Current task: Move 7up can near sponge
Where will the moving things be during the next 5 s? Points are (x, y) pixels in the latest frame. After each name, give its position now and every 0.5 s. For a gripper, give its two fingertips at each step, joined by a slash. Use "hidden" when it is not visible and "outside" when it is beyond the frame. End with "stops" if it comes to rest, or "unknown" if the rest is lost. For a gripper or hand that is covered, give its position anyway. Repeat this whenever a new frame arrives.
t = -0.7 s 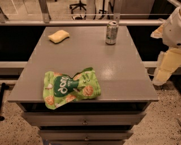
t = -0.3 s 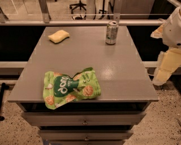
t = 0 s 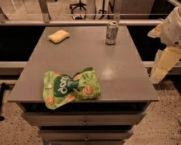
robot gripper: (153, 81)/(148, 35) (140, 67)/(140, 29) (132, 57)/(136, 26) (128, 53)/(134, 24) (125, 53)/(132, 25) (120, 52)/(129, 26) (111, 50)/(122, 28) (109, 48)/(121, 28) (107, 45)/(119, 27) (106, 42)/(117, 27) (105, 37)/(113, 26)

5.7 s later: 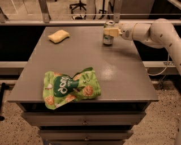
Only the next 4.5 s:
silver 7up can: (109, 33) (107, 30) (100, 29) (92, 27) (83, 26) (74, 26) (70, 28) (69, 30) (68, 31) (68, 32)
robot gripper: (104, 31)/(108, 25) (102, 29)/(106, 23) (95, 27)/(100, 22) (87, 25)/(91, 20) (78, 25)/(82, 19) (68, 25)/(73, 19) (63, 27)/(68, 21) (62, 29)/(68, 23) (61, 30)/(67, 24) (58, 31)/(67, 23)

